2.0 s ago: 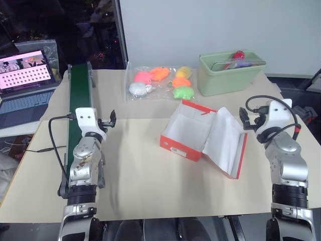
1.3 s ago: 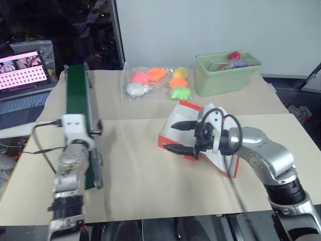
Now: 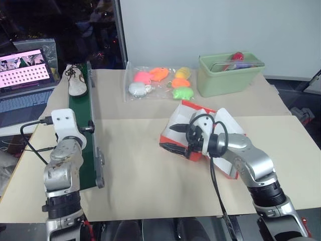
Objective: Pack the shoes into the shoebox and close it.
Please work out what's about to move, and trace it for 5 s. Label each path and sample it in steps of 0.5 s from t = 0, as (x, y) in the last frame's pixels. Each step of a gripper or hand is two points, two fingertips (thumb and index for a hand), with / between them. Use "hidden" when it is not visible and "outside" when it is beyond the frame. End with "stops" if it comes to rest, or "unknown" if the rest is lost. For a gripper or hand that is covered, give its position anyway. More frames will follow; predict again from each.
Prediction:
white sneaker with brown laces: (76, 81) (77, 96) (77, 111) (78, 122) (77, 115) (90, 86) (156, 99) (156, 97) (153, 95) (213, 94) (212, 132)
red shoebox with hinged lid: (204, 137) (204, 137) (204, 137) (204, 137) (204, 137) (204, 137) (204, 137) (204, 137) (204, 137) (204, 137) (212, 135)
left gripper: (66, 122)/(91, 120) (66, 125)/(91, 124) (67, 128)/(92, 127) (69, 130)/(91, 129) (70, 122)/(92, 121) (87, 97)/(109, 98) (142, 105)/(166, 111) (143, 104)/(168, 109) (142, 104)/(167, 110) (155, 118)/(172, 135) (167, 125)/(176, 149)
right gripper: (159, 144)/(169, 128) (159, 143)/(169, 127) (159, 143)/(169, 126) (159, 141)/(169, 125) (160, 130)/(172, 117) (159, 91)/(174, 88) (151, 96)/(163, 90) (154, 94)/(163, 90) (153, 93)/(161, 89) (212, 91)/(220, 87) (211, 131)/(215, 125)

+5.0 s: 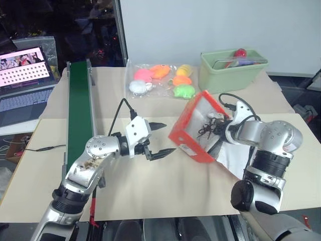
white sneaker with brown laces: (212, 132) (202, 133) stops
white sneaker with brown laces: hidden hidden hidden (81, 65) (81, 72) (81, 86) (81, 101) (93, 108) (125, 100) (157, 91) (159, 94)
left gripper: (167, 125)/(176, 149) (167, 124)/(177, 147) (166, 119)/(177, 142) (95, 121)/(119, 127) (66, 124)/(96, 123) (66, 127)/(95, 126) (66, 127)/(95, 126) (79, 122)/(106, 122) (110, 109)/(135, 112) (142, 97)/(165, 101) (144, 101)/(167, 106)
right gripper: (211, 131)/(215, 125) (201, 129)/(206, 122) (193, 101)/(200, 97) (170, 133)/(178, 118) (158, 149)/(166, 129) (155, 151)/(164, 132) (155, 150)/(164, 131) (156, 140)/(166, 124) (158, 117)/(169, 108) (160, 93)/(173, 91) (159, 93)/(170, 91)
human hand: outside outside outside (63, 52)/(72, 53) (40, 52)/(46, 47) outside outside outside outside outside outside

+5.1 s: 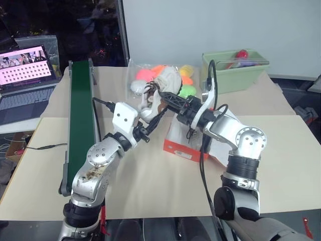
white sneaker with brown laces: (160, 94) (161, 86) (200, 75) (194, 99) (188, 122) (183, 130) stops
left gripper: (144, 102)/(168, 107) (144, 104)/(168, 118) (147, 112)/(166, 129) (149, 113)/(167, 129) (149, 114)/(168, 129) (149, 113)/(168, 128) (151, 112)/(169, 127) (150, 120)/(164, 139) (149, 134)/(157, 156) (151, 136)/(159, 159) (151, 134)/(159, 157)
right gripper: (159, 93)/(169, 90) (160, 88)/(170, 86) (198, 79)/(205, 76) (194, 100)/(201, 95) (190, 121)/(195, 114) (183, 131)/(187, 121) (178, 117)/(184, 109) (193, 132)/(199, 127) (214, 166)/(220, 164) (206, 165)/(213, 160) (215, 146)/(221, 145)

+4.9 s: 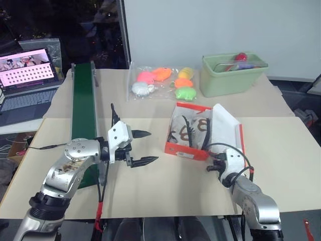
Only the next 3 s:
red shoebox with hinged lid: (205, 134) (201, 126) (194, 122) stops
left gripper: (151, 134)/(159, 157) (151, 134)/(159, 157) (149, 135)/(157, 158) (150, 137)/(158, 160) (151, 136)/(160, 159) (151, 136)/(160, 159) (145, 125)/(158, 145)
right gripper: (209, 153)/(216, 152) (238, 119)/(242, 120) (206, 108)/(210, 108) (190, 145)/(195, 142) (177, 111)/(182, 109) (180, 118)/(184, 115) (190, 104)/(195, 101)

